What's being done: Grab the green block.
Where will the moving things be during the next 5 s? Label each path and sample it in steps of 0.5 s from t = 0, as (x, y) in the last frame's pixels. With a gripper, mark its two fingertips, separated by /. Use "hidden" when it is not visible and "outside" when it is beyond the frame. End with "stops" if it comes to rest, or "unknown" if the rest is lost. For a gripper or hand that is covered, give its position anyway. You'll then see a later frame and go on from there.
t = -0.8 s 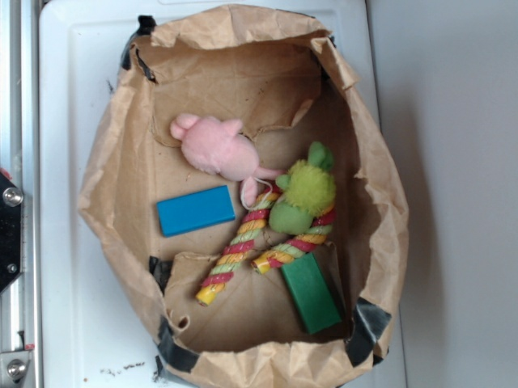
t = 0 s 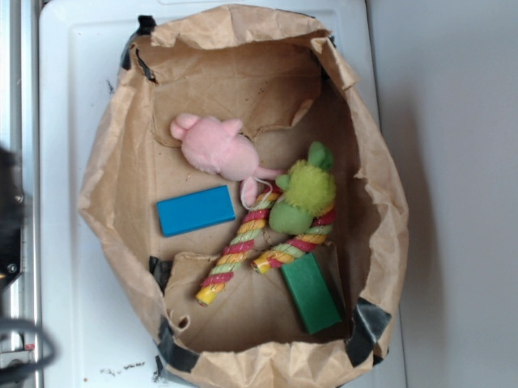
robot gripper: outside (139, 279)/(168, 198) (174, 287)/(210, 198) (181, 284)/(231, 198) (206, 269)/(264, 193) (228, 257)/(288, 184) (233, 261)/(293, 191) (237, 270)/(294, 203) (238, 277)/(294, 212) (235, 279)/(291, 215) (238, 286)/(295, 228)

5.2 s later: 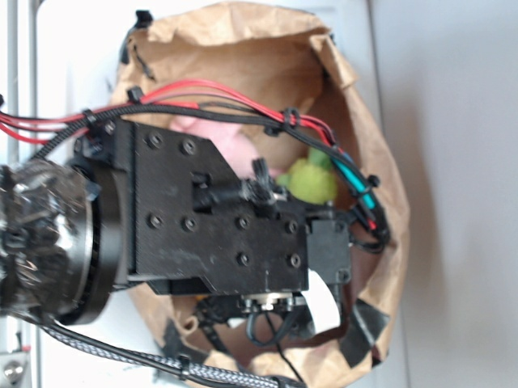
green plush toy: (305, 190) (305, 190) (305, 190) (305, 190) (307, 192) (304, 201) (301, 200) (301, 200) (303, 196) hidden hidden
robot gripper: (243, 293)/(299, 238) (264, 290)/(321, 238) (274, 289)/(330, 238) (272, 292)/(328, 242) (277, 297)/(329, 252) (281, 311)/(329, 273) (288, 312)/(329, 286) (289, 308)/(324, 288) (279, 302)/(312, 281) (312, 257)/(349, 234) (332, 230)/(371, 206)

